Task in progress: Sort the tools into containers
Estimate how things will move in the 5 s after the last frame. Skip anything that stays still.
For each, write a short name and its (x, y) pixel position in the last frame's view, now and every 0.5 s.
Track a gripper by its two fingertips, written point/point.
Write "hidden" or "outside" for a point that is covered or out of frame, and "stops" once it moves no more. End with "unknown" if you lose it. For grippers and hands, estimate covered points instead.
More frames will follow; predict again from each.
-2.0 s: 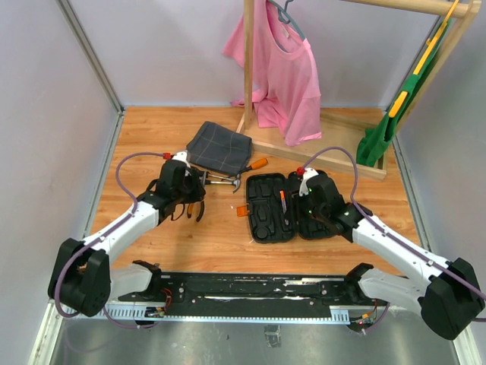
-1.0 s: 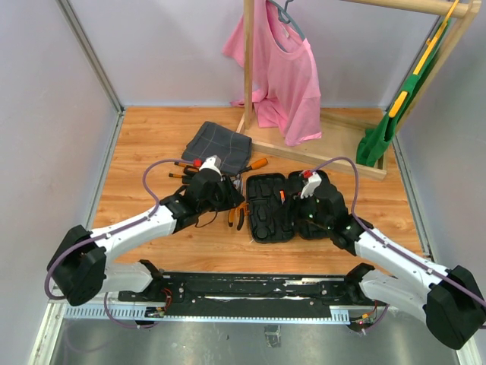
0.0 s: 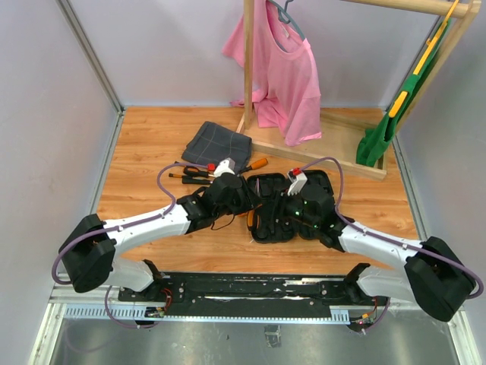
orange-handled pliers: (256, 205) (257, 205) (261, 204) (274, 201) (272, 203) (267, 205) stops
robot's left gripper: (253, 202)/(261, 199) (254, 201)/(261, 198) (252, 197)/(263, 193) (234, 197)/(249, 194) (224, 204)/(239, 201) (221, 208)/(235, 204) stops
robot's right gripper: (255, 211)/(263, 209) (253, 210)/(256, 209) (257, 209)/(260, 209) (274, 209)/(277, 209) (271, 210)/(274, 210) (268, 210)/(271, 211) (264, 209)/(267, 209) (259, 208)/(262, 208) (260, 208)/(264, 208) (262, 211)/(267, 211) (265, 213)/(268, 212)

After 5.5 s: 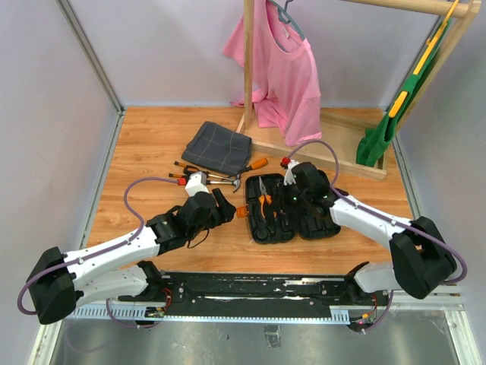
orange-handled pliers: (266, 202) (265, 208) (264, 213) (261, 210) (261, 209) (261, 207) (260, 205) stops
robot's left gripper: (221, 211)/(234, 207) (220, 211)/(234, 207) (221, 211)/(234, 207) (221, 211)/(234, 207) (220, 211)/(234, 207) (221, 212)/(234, 208) (221, 212)/(234, 208) (221, 213)/(235, 209) (224, 211)/(237, 209) (247, 204)/(253, 204) (252, 208)/(256, 209)
robot's right gripper: (270, 208)/(273, 207) (270, 218)/(273, 218) (268, 219)/(271, 219) (264, 216)/(267, 215) (265, 213)/(268, 213) (265, 212)/(268, 212) (264, 211)/(267, 210) (262, 209)/(267, 208) (261, 202)/(269, 200) (272, 210)/(279, 209) (271, 209)/(277, 209)

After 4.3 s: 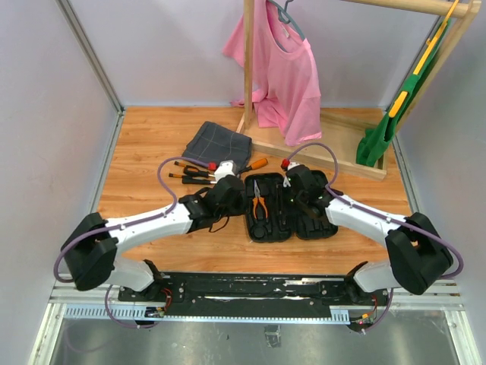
orange-handled pliers: (259, 203) (259, 203) (259, 203) (259, 203) (259, 203) (259, 203) (258, 203) (257, 203) (256, 206) (251, 212) (247, 214)
black tool case: (290, 206) (290, 206) (290, 206) (290, 206) (290, 206) (290, 206) (289, 206) (289, 206) (288, 209) (283, 214) (279, 218)
orange utility knife: (283, 207) (283, 207) (283, 207) (283, 207) (283, 207) (283, 207) (282, 207) (280, 207) (280, 211) (275, 216) (271, 218)
robot's left gripper: (240, 204)/(249, 203) (254, 207)/(258, 208) (251, 208)/(254, 208) (252, 208)/(255, 208) (253, 208)/(254, 208) (252, 207)/(253, 207) (251, 208)/(252, 208) (251, 207)/(252, 208) (246, 205)/(253, 206) (224, 196)/(233, 196) (211, 194)/(223, 193)
robot's right gripper: (271, 209)/(278, 208) (271, 209)/(277, 208) (270, 209)/(276, 209) (269, 212)/(274, 211) (266, 211)/(270, 211) (266, 210)/(268, 210) (264, 210)/(267, 210) (263, 210)/(265, 210) (264, 214)/(266, 214) (257, 221)/(259, 221) (252, 217)/(260, 216)

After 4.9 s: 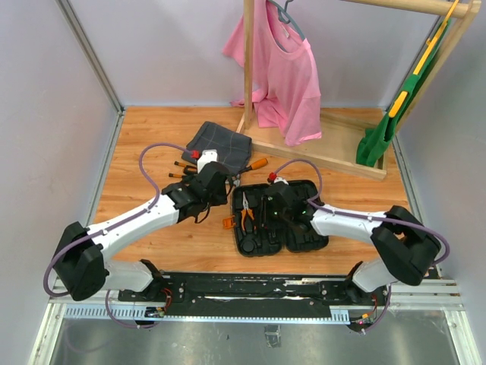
claw hammer: (212, 182) (212, 182) (212, 182) (212, 182) (212, 182) (211, 182) (208, 186) (206, 189) stops
robot's left gripper: (213, 194)/(224, 193) (207, 187)/(221, 186) (208, 176)/(221, 177) (210, 172)/(223, 174) (211, 177)/(223, 179) (211, 178)/(223, 180) (210, 186)/(222, 187) (206, 195)/(220, 196) (204, 195)/(219, 196) (206, 195)/(220, 198) (214, 193)/(225, 197)
robot's right gripper: (253, 222)/(259, 222) (259, 211)/(268, 208) (272, 227)/(282, 224) (273, 231)/(283, 227) (273, 234)/(283, 230) (274, 235)/(284, 231) (273, 236)/(283, 232) stops

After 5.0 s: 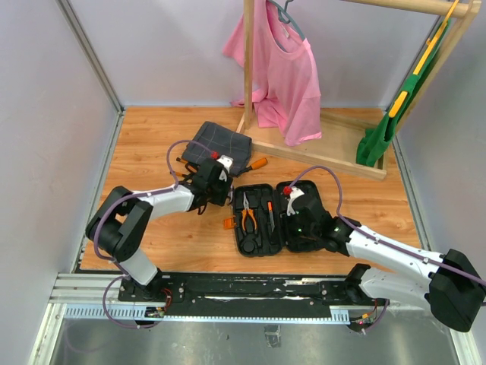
claw hammer: (207, 192) (207, 195) (207, 196) (206, 204) (207, 207) (209, 207) (214, 209) (214, 204) (211, 202) (217, 197) (229, 194)
robot's left gripper: (214, 193)/(225, 198) (217, 191)/(225, 195) (218, 192)/(225, 195) (218, 195)/(223, 197) (216, 197)/(224, 199) (218, 198)/(222, 199) (219, 197)/(222, 198) (220, 191)/(222, 192) (217, 183)/(219, 183) (218, 176)/(220, 175) (226, 184)/(228, 183)
robot's right gripper: (271, 239)/(281, 235) (271, 239)/(281, 235) (270, 239)/(280, 235) (269, 240)/(280, 236) (268, 240)/(279, 236) (268, 240)/(279, 236) (268, 240)/(278, 236) (268, 240)/(278, 237) (270, 233)/(281, 230) (267, 221)/(281, 217) (244, 219)/(259, 213)

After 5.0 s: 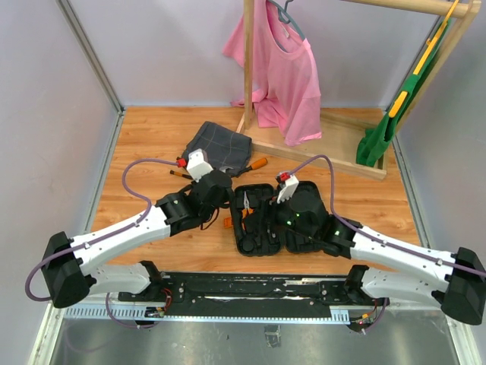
claw hammer: (230, 194) (236, 197) (236, 197) (237, 203) (246, 204) (258, 205) (266, 206) (261, 209) (260, 213) stops
robot's left gripper: (227, 184)/(229, 183) (231, 186)/(233, 185) (231, 185)/(233, 184) (223, 183)/(236, 178) (212, 190)/(228, 185) (214, 193)/(231, 189) (217, 195)/(233, 191) (217, 195)/(233, 192) (218, 196)/(234, 193) (219, 198)/(235, 195) (221, 199)/(237, 196)
robot's right gripper: (243, 219)/(259, 213) (233, 224)/(243, 220) (234, 225)/(237, 224) (237, 225)/(240, 224) (261, 224)/(263, 223) (272, 221)/(275, 222) (267, 217)/(269, 218) (262, 218)/(264, 220) (257, 227)/(262, 231) (259, 219)/(269, 222) (267, 211)/(277, 210)

